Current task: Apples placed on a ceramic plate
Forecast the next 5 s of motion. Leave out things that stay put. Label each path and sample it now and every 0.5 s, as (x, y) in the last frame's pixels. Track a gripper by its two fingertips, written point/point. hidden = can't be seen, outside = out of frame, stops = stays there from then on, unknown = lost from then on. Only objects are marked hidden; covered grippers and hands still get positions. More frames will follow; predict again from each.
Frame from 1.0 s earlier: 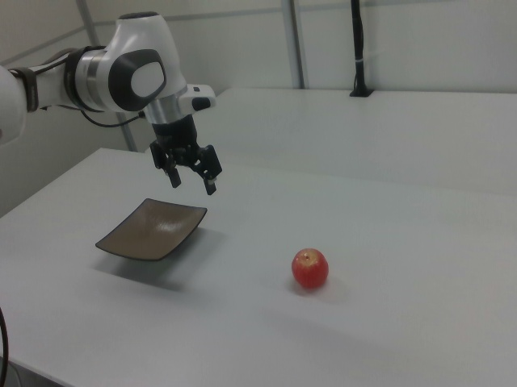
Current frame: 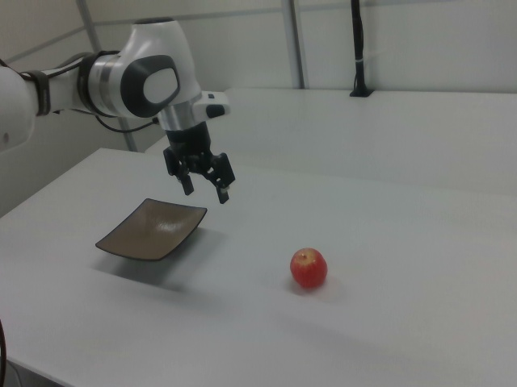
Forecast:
red apple: (309, 268) (309, 268) (309, 268) (309, 268) (305, 257) (298, 239) (255, 222) (186, 207) (153, 214) (149, 220) (149, 224)
gripper: (225, 202)/(193, 194) (279, 219)/(246, 209) (309, 236)/(276, 228) (322, 255)/(289, 248) (327, 271)/(301, 268) (326, 258)/(300, 255) (270, 219)/(249, 214) (189, 204)/(170, 198) (159, 217)/(139, 212) (160, 218)/(135, 212) (179, 212)/(154, 206)

